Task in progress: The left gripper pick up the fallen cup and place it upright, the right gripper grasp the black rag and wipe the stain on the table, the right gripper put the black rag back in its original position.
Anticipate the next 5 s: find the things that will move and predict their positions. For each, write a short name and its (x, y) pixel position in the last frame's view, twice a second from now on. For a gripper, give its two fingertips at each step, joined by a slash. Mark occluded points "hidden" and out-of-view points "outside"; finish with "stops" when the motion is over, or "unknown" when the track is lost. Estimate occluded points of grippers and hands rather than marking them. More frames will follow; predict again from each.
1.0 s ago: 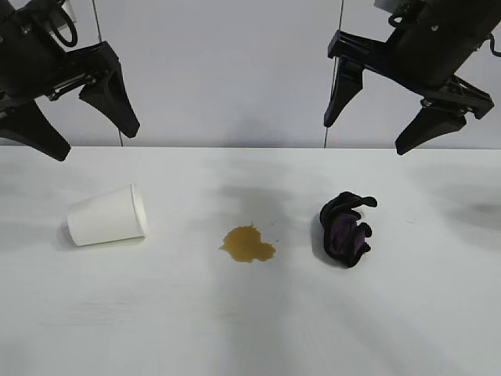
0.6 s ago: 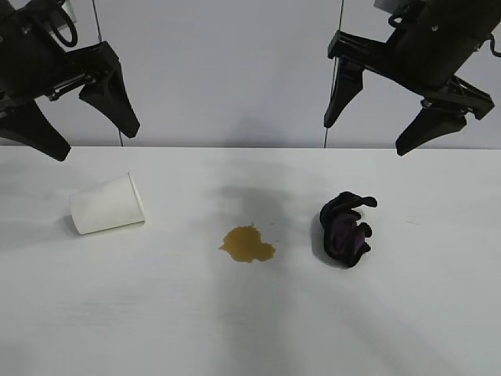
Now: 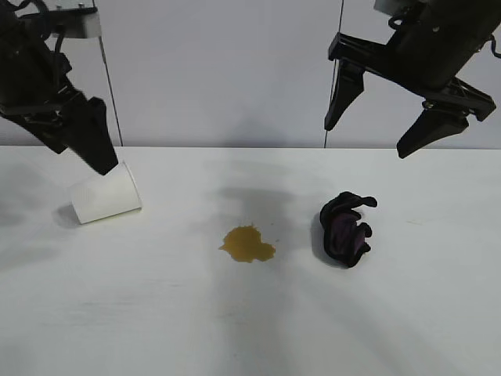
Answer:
white paper cup: (106, 194) (104, 189) (103, 188) (105, 188) (109, 179) (122, 157) (148, 143) (152, 198) (142, 220) (134, 231) (130, 237)
robot's left gripper: (84, 164)/(112, 179) (108, 151)/(126, 180) (120, 174)/(139, 202) (103, 199)/(122, 224) (120, 198)/(131, 213) (156, 159)/(166, 170) (183, 143)/(188, 151) (178, 201)/(181, 216) (170, 226)/(173, 241) (169, 218)/(173, 246) (143, 145)/(163, 142)
robot's right gripper: (342, 140)/(387, 157) (344, 147)/(390, 164) (345, 151)/(392, 168) (345, 152)/(393, 168) (345, 152)/(393, 168) (345, 151)/(392, 168) (347, 156)/(395, 172) (348, 159)/(396, 174) (348, 159)/(397, 174) stops

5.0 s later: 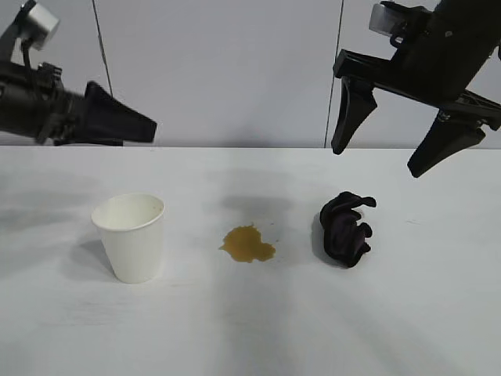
black rag: (345, 229) (345, 229) (345, 229) (341, 227) (262, 207) (240, 240) (282, 227) (282, 235) (286, 239) (344, 230) (344, 230)
robot's left gripper: (143, 145)/(163, 142) (96, 153)/(140, 140) (94, 162)/(139, 149) (94, 162)/(138, 149) (94, 162)/(138, 150) (94, 163)/(138, 150) (94, 165)/(138, 152) stops
robot's right gripper: (350, 163)/(398, 177) (357, 157)/(403, 166) (334, 220)/(376, 225) (332, 241)/(345, 243) (258, 202)/(265, 202) (229, 257)/(236, 256) (305, 232)/(311, 232) (252, 257)/(259, 257) (296, 244)/(303, 244) (317, 227)/(363, 233) (357, 129)/(410, 141)

